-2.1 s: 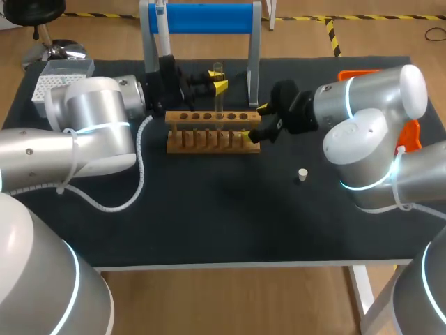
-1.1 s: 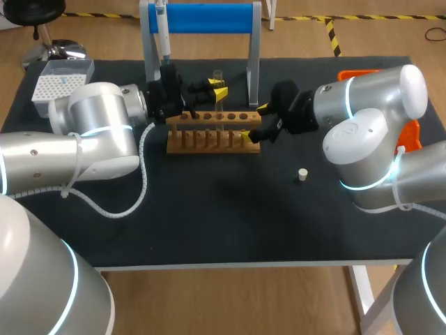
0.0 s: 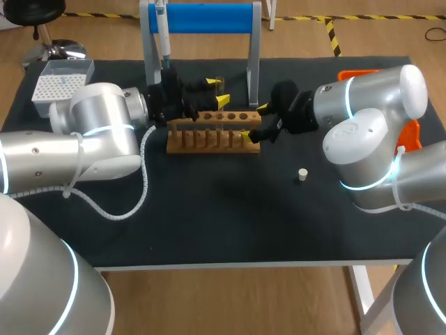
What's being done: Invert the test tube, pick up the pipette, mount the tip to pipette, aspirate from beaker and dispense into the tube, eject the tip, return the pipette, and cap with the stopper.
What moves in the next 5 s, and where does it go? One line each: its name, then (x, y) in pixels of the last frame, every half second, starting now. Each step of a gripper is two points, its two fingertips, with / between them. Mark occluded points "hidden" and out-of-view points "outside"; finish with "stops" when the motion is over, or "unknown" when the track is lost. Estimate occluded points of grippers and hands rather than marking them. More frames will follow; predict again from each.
robot's left gripper: (222, 84)/(229, 95) (208, 83)/(220, 104) (166, 105)/(183, 123) (146, 116)/(164, 133) (145, 117)/(163, 134) (90, 120)/(114, 132) (34, 131)/(65, 139) (16, 131)/(50, 138) (24, 122)/(58, 130) (25, 101)/(58, 108) (32, 91)/(64, 98)

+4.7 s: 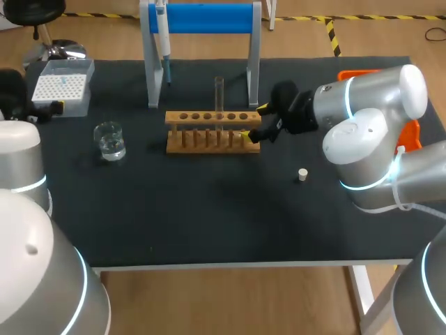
robot's left gripper: (28, 95)/(61, 102) (32, 91)/(64, 96) (33, 87)/(65, 92) (35, 81)/(65, 86) (41, 80)/(71, 84) (42, 79)/(72, 82) (46, 77)/(73, 80) (53, 77)/(67, 79) (54, 76)/(67, 77) (56, 76)/(68, 77) (58, 76)/(67, 77)

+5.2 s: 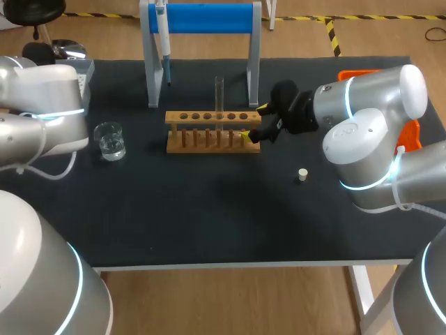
translucent blue pipette tip: hidden hidden hidden hidden hidden hidden hidden hidden (165, 113) (183, 125) (215, 127)
robot's left gripper: (59, 76)/(67, 77) (60, 77)/(67, 78) (62, 78)/(68, 79) (63, 79)/(65, 79) (62, 76)/(64, 76) (58, 65)/(60, 66) (62, 49)/(64, 49) (119, 66)/(121, 68) (166, 102)/(167, 104) (185, 112)/(186, 115) (217, 116)/(218, 118)

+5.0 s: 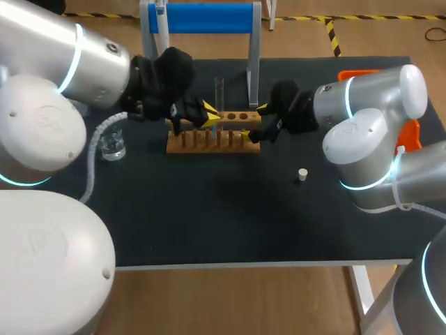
translucent blue pipette tip: (215, 127) (235, 122) (252, 119) stops
robot's left gripper: (217, 116)/(218, 118) (243, 113)/(244, 116) (259, 105)/(260, 108) stops
robot's right gripper: (241, 135)/(255, 114) (241, 135)/(255, 114) (241, 135)/(255, 114) (241, 135)/(255, 114) (241, 135)/(255, 113) (251, 146)/(263, 123) (266, 150)/(274, 121) (278, 150)/(280, 117) (283, 144)/(282, 114) (270, 139)/(266, 109) (261, 136)/(254, 106)

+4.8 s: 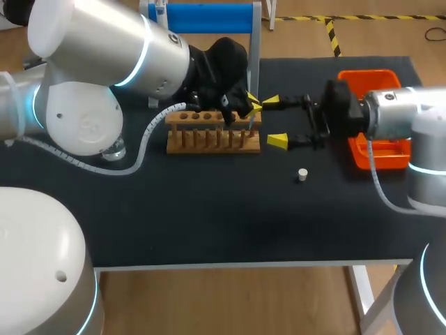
translucent blue pipette tip: (252, 119) (252, 119) (252, 119) (252, 119) (252, 119) (252, 119) (266, 122) (290, 127) (325, 143) (354, 157) (357, 160)
robot's left gripper: (258, 106)/(259, 108) (258, 106)/(259, 108) (258, 106)/(259, 108) (258, 106)/(259, 108) (258, 106)/(259, 108) (258, 106)/(259, 108) (257, 102)/(261, 111) (252, 91)/(266, 123) stops
robot's right gripper: (264, 137)/(259, 108) (258, 135)/(250, 105) (249, 132)/(241, 104) (244, 129)/(237, 105) (240, 125)/(236, 111) (239, 124)/(237, 115) (241, 122)/(240, 120) (267, 130)/(266, 128) (315, 150)/(315, 148) (343, 164)/(343, 162) (344, 166)/(343, 164)

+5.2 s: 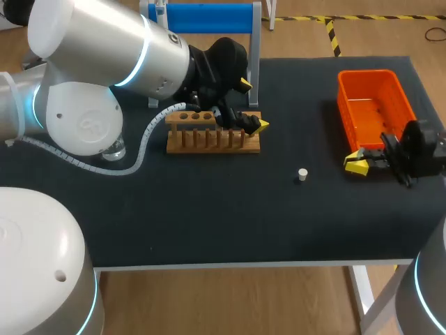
robot's left gripper: (252, 91)/(266, 124) (251, 91)/(266, 124) (181, 79)/(206, 100) (147, 65)/(179, 80) (137, 57)/(174, 66) (136, 47)/(173, 54) (136, 41)/(172, 46) (137, 36)/(172, 40) (136, 30)/(171, 33) (141, 26)/(175, 30) (154, 25)/(172, 27)

